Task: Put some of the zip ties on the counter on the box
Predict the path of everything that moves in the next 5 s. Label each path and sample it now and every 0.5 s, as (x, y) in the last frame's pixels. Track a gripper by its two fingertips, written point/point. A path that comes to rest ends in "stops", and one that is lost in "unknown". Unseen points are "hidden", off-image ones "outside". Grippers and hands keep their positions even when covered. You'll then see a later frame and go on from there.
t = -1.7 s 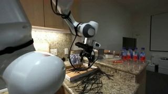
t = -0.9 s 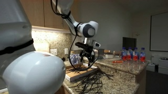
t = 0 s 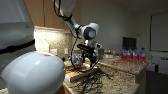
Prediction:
gripper: (91, 67)/(84, 63) (94, 76)/(86, 72) (94, 82)/(86, 79) (91, 85)/(83, 83) (90, 88)/(81, 87) (88, 89)/(81, 88) (86, 90)/(82, 89) (85, 90)/(84, 89) (89, 84)/(89, 84) (90, 74)/(90, 74) (89, 64)/(88, 64)

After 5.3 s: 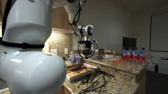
gripper: (87, 59)/(86, 59) (82, 57)/(81, 57) (88, 62)/(86, 61) (94, 70)/(89, 67) (96, 78)/(90, 74) (98, 79)/(92, 76) (99, 75)/(92, 72) (99, 77)/(94, 74) (99, 76)/(96, 75) (98, 77)/(98, 77) (99, 78)/(98, 77)

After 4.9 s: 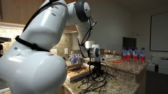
gripper: (99, 78)/(98, 77) (98, 76)/(95, 75) (98, 76)/(92, 74) (98, 78)/(93, 75) (97, 77)/(95, 76) (95, 77)/(95, 77) (96, 78)/(93, 76) (96, 79)/(90, 76) (95, 80)/(91, 77) (93, 78)/(92, 78) (93, 78)/(92, 78)

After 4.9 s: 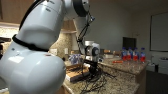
bunch of black zip ties: (92, 77) (91, 74) (88, 66) (82, 60) (76, 60) (76, 66) (77, 69) stops
gripper: (93, 78)/(92, 78) (92, 76)/(91, 76) (89, 66)/(88, 66) (82, 60)/(82, 60) (76, 62)/(75, 61) (78, 62)/(76, 61) (79, 61)/(76, 59) (87, 67)/(85, 64) (98, 71)/(93, 68) (100, 80)/(96, 76) (102, 84)/(98, 79)

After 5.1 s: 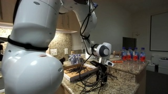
bunch of black zip ties: (94, 86) (94, 86) (94, 86) (94, 86) (94, 86) (93, 86) (93, 85) (93, 84) (93, 81) (92, 75) (90, 66)
gripper: (102, 86)/(97, 81) (102, 91)/(98, 86) (103, 89)/(99, 84) (101, 88)/(97, 82) (100, 86)/(96, 80) (99, 88)/(95, 82) (98, 86)/(95, 82) (96, 83)/(96, 83) (96, 83)/(96, 83) (96, 78)/(96, 78) (94, 65)/(94, 65)

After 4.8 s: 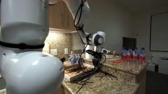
bunch of black zip ties: (92, 72) (87, 58) (79, 56) (78, 59) (78, 65) (78, 69) stops
gripper: (95, 71)/(95, 71) (91, 58)/(90, 57) (82, 55)/(82, 55) (81, 59)/(81, 59) (81, 61)/(80, 60) (79, 61)/(77, 59) (82, 60)/(80, 58) (87, 70)/(83, 67) (88, 76)/(84, 73) (90, 81)/(86, 77) (91, 80)/(87, 76)

